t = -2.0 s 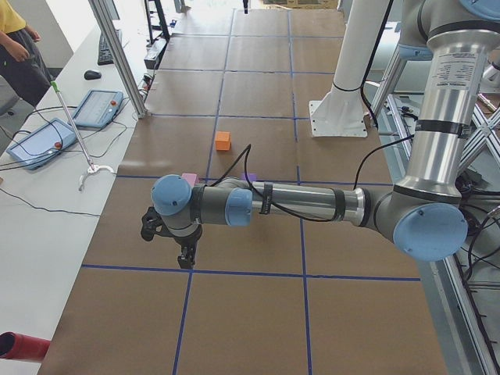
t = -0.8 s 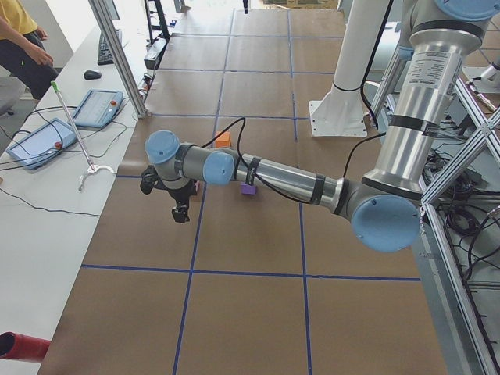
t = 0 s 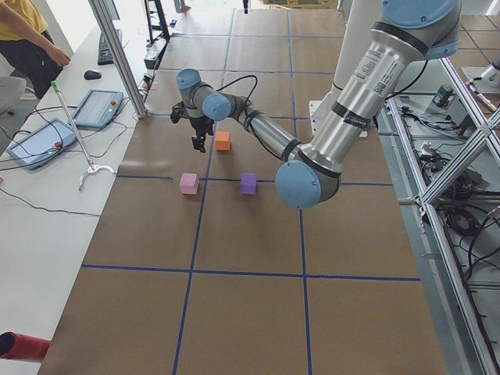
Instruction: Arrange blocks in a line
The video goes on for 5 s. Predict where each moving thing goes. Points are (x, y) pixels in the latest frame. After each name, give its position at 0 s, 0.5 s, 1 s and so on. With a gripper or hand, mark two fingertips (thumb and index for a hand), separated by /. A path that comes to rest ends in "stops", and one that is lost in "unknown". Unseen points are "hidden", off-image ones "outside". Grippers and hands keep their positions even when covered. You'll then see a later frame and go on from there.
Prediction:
orange block: (223, 141) (223, 141) (223, 141) (223, 141) (223, 141) (223, 141) (222, 140) (218, 138) (217, 151) (216, 165) (216, 173)
human hand on the left: (70, 59)/(67, 65) (70, 59)/(67, 65) (72, 61)/(68, 66) (75, 65)/(71, 70) (72, 61)/(68, 67) (69, 58)/(66, 63) (69, 52)/(66, 57) (75, 41)/(72, 45) outside outside outside
human hand on the right: outside outside outside outside outside outside (77, 32)/(82, 34) outside outside (56, 37)/(61, 41) (56, 43)/(60, 46)
robot's left gripper: (204, 151)/(212, 136) (214, 142)/(219, 128) (223, 143)/(226, 129) (222, 145)/(225, 131) (221, 147)/(224, 133) (220, 147)/(223, 134) (223, 148)/(225, 135) (221, 146)/(222, 138) (211, 142)/(213, 134) (214, 170)/(217, 160) (215, 182)/(218, 173)

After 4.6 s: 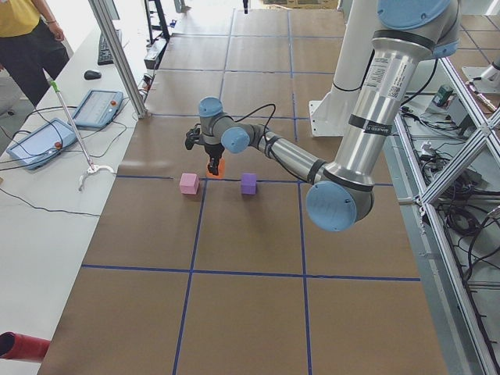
orange block: (216, 168) (216, 175) (216, 181) (216, 185) (216, 185) (216, 186) (216, 186) (216, 186) (216, 186) hidden hidden
human hand on the left: outside outside outside outside outside (25, 53)/(22, 58) (26, 49)/(24, 55) (27, 45)/(26, 51) (27, 41)/(28, 48) outside outside
human hand on the right: (56, 37)/(61, 41) (55, 45)/(60, 48) (54, 52)/(59, 56) (58, 56)/(62, 60) (64, 57)/(69, 61) (70, 59)/(74, 63) outside outside outside outside (61, 57)/(62, 63)
robot's left gripper: (215, 173)/(218, 164) (215, 184)/(218, 175) (215, 190)/(217, 180) (216, 192)/(218, 182) (216, 193)/(218, 183) (217, 193)/(219, 183) (216, 195)/(219, 178) (212, 186)/(215, 168) (208, 181)/(212, 162) (187, 201)/(196, 182) (177, 252)/(189, 227)

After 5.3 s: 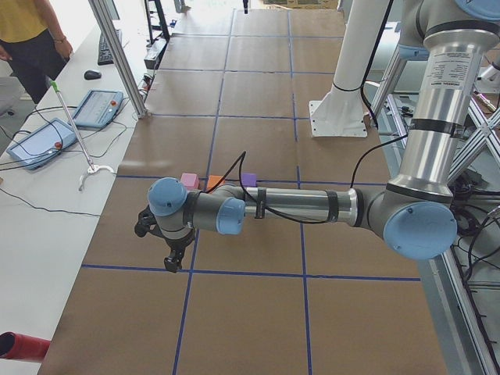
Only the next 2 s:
human hand on the right: (61, 53)/(66, 59) (47, 54)/(48, 60) (32, 55)/(31, 61) outside outside
robot's left gripper: (179, 268)/(192, 241) (187, 277)/(196, 248) (189, 281)/(195, 250) (184, 271)/(191, 240) (186, 272)/(193, 242)

